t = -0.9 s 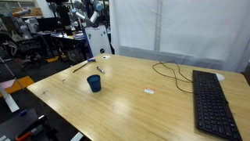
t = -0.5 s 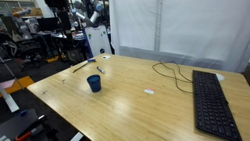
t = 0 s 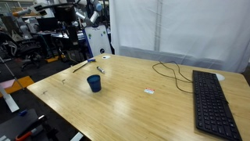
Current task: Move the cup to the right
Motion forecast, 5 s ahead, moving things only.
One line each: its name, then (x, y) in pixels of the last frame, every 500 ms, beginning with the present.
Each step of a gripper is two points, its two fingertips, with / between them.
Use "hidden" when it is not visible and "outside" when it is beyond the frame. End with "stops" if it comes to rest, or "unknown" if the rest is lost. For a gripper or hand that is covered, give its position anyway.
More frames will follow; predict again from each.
blue cup: (94, 83) (94, 83) (94, 83) (94, 83) (94, 83) (94, 83) (93, 83) (97, 81) (109, 74) (120, 69) (123, 72)
gripper: (77, 49)/(73, 44) (83, 58)/(79, 53) (90, 69)/(87, 62) (93, 74)/(90, 68) (92, 78)/(91, 72) (91, 82)/(90, 77) (93, 80)/(92, 77) (94, 77)/(94, 76) (109, 69)/(109, 68) (121, 64)/(121, 64) (123, 67)/(123, 67)

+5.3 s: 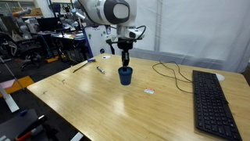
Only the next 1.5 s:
blue cup: (125, 76) (126, 81) (127, 82) (127, 84)
gripper: (125, 71)/(125, 70) (125, 77)/(125, 76) (126, 78)/(126, 77) (126, 80)/(126, 78)

